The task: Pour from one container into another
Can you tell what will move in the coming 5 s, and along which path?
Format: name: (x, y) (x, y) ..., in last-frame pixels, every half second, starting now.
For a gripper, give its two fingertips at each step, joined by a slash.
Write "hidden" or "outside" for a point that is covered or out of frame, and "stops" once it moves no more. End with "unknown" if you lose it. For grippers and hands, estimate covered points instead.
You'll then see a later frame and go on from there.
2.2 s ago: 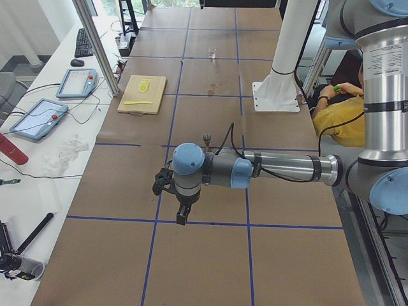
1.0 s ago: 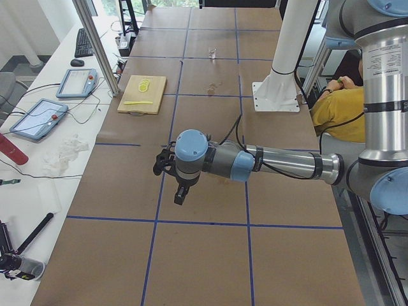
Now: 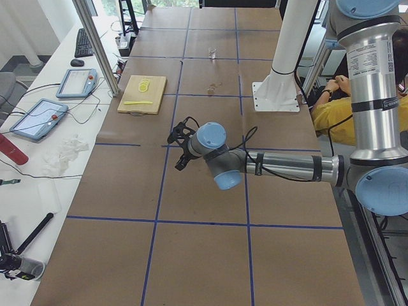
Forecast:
robot's left gripper: (180, 165)/(191, 149) (189, 156)/(200, 141) (191, 146)/(199, 132) (198, 147)/(205, 134) (210, 143)/(217, 129) (216, 147)/(222, 134) (216, 149)/(221, 137) (216, 150)/(221, 137) (213, 149)/(218, 137) (206, 150)/(211, 137) (205, 152)/(209, 139)

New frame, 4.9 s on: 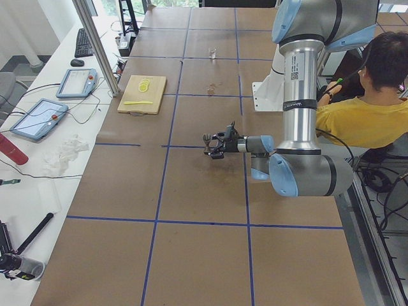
steel jigger: (207, 144) (207, 144) (207, 144) (206, 142) (205, 137) (203, 132) (203, 124) (204, 113) (206, 103) (208, 96) (210, 92)
robot's left gripper: (205, 152)/(209, 139) (204, 152)/(209, 138) (203, 152)/(207, 140) (202, 152)/(206, 141) (203, 147)/(204, 144) (200, 140)/(202, 137) (197, 123)/(198, 121) (199, 116)/(201, 113) (200, 103)/(202, 101) (202, 98)/(205, 95) (204, 93)/(207, 91)
robot's right gripper: (202, 9)/(201, 5) (202, 9)/(201, 5) (202, 9)/(201, 5) (202, 9)/(201, 5) (202, 9)/(201, 4) (202, 8)/(201, 4) (200, 6)/(199, 1) (199, 2)/outside (201, 1)/outside (204, 10)/(202, 8) (204, 25)/(203, 21)

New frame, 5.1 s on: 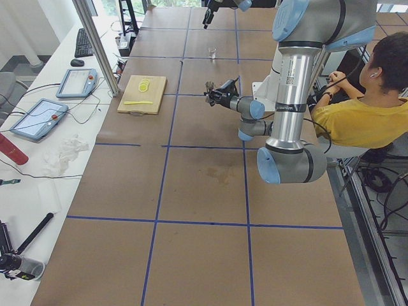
robot's right gripper: (205, 27)/(203, 23) (210, 41)/(209, 35) (216, 47)/(216, 39) (216, 51)/(217, 44) (214, 54)/(216, 47) (214, 54)/(215, 48) (214, 57)/(215, 50) (214, 61)/(215, 53) (212, 60)/(213, 52) stops

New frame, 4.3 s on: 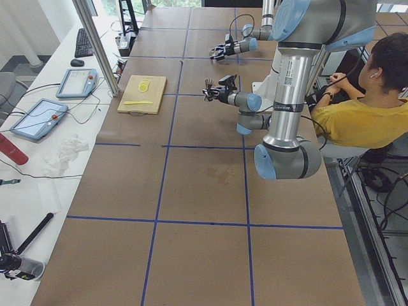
steel jigger: (209, 89) (209, 89) (209, 89) (209, 88) (209, 86) (209, 84) (209, 82) (209, 79) (208, 76) (209, 73) (210, 71)
robot's left gripper: (203, 92)/(206, 90) (203, 92)/(206, 90) (203, 92)/(206, 90) (204, 92)/(206, 91) (205, 93)/(207, 92) (205, 87)/(207, 86) (204, 85)/(206, 84) (204, 82)/(206, 81) (204, 79)/(206, 78) (205, 76)/(208, 75) (206, 74)/(208, 73)
robot's right gripper: (211, 59)/(212, 52) (210, 59)/(212, 53) (209, 58)/(210, 53) (207, 56)/(208, 51) (206, 52)/(206, 47) (206, 52)/(206, 48) (209, 54)/(208, 50) stops

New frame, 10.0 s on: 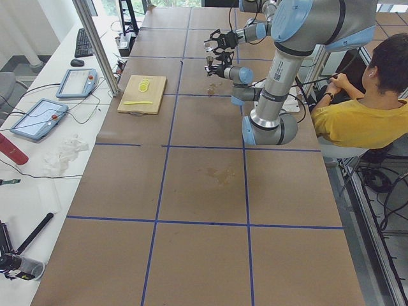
steel jigger: (210, 65) (210, 65) (210, 65) (210, 65) (210, 65) (210, 65) (209, 65) (209, 78) (208, 98) (208, 119) (209, 136)
robot's left gripper: (206, 69)/(208, 68) (206, 69)/(208, 68) (206, 69)/(208, 68) (206, 68)/(208, 67) (206, 68)/(208, 67) (206, 68)/(208, 67) (206, 68)/(208, 67) (204, 72)/(206, 71) (200, 86)/(202, 85) (202, 114)/(205, 113) (201, 143)/(203, 140)

